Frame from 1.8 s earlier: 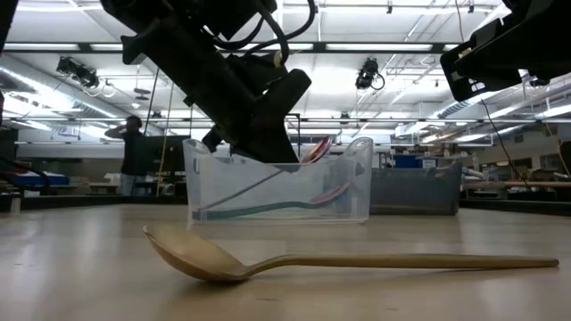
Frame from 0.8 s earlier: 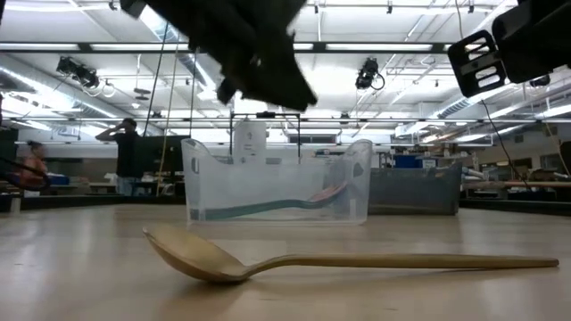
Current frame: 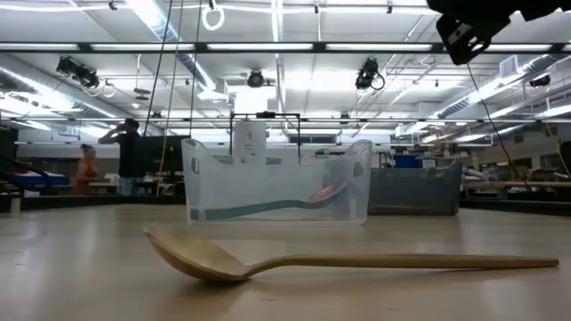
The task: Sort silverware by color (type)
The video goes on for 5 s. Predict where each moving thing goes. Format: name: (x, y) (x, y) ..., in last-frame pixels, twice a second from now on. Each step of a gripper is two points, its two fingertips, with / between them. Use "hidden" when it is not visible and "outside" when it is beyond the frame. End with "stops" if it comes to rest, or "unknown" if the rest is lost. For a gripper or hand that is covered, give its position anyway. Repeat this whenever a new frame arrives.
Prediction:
gold spoon: (337, 259) (337, 259) (337, 259) (337, 259) (337, 259) (337, 259) (346, 254) (361, 187) (376, 120) (391, 54) (393, 89)
robot's left gripper: outside outside outside (238, 3)/outside (238, 4)/outside stops
robot's right gripper: outside/(430, 9) (376, 3)/(365, 19) (309, 24)/(301, 41) (301, 156)/(283, 162) (289, 228)/(270, 213) (347, 283)/(324, 264) (353, 264)/(351, 262) (367, 234)/(366, 234) (370, 103)/(369, 104) (382, 57)/(382, 57) (388, 95)/(387, 94)

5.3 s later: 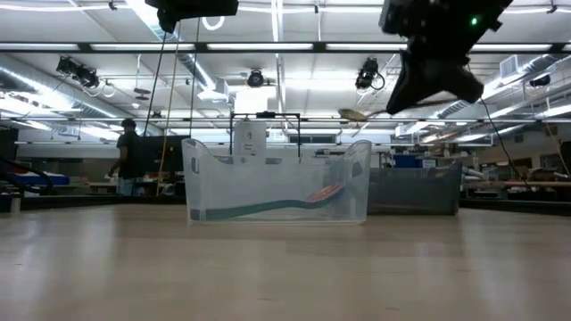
gold spoon: (394, 110) (393, 138) (385, 155) (393, 182) (399, 202) stops
robot's left gripper: (236, 9)/(238, 4) (236, 9)/(238, 4) (236, 9)/(238, 4) (236, 11)/(237, 6) (235, 13)/(237, 8) (235, 13)/(237, 9) (235, 13)/(237, 8) (235, 12)/(237, 7) (235, 13)/(236, 11) (211, 55)/(211, 55) (181, 58)/(181, 57)
robot's right gripper: (391, 110)/(390, 109) (394, 137)/(394, 137) (377, 149)/(377, 149) (380, 185)/(380, 184) (383, 196)/(383, 193) (381, 188)/(381, 182) (381, 124)/(382, 125) (412, 101)/(413, 104) (433, 91)/(432, 96) (445, 97)/(443, 103) (435, 91)/(433, 99)

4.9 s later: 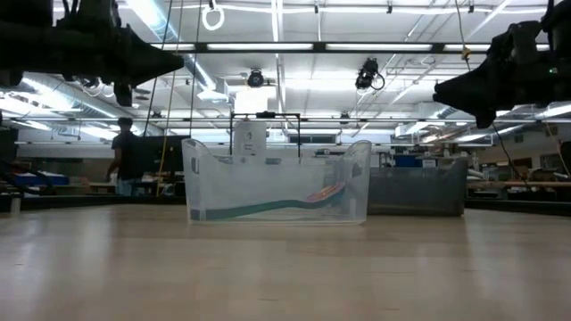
robot's left gripper: (184, 60)/(184, 59) (170, 61)/(170, 61) (160, 75)/(160, 75) (149, 83)/(149, 83) (143, 79)/(143, 79) (141, 78)/(140, 75) stops

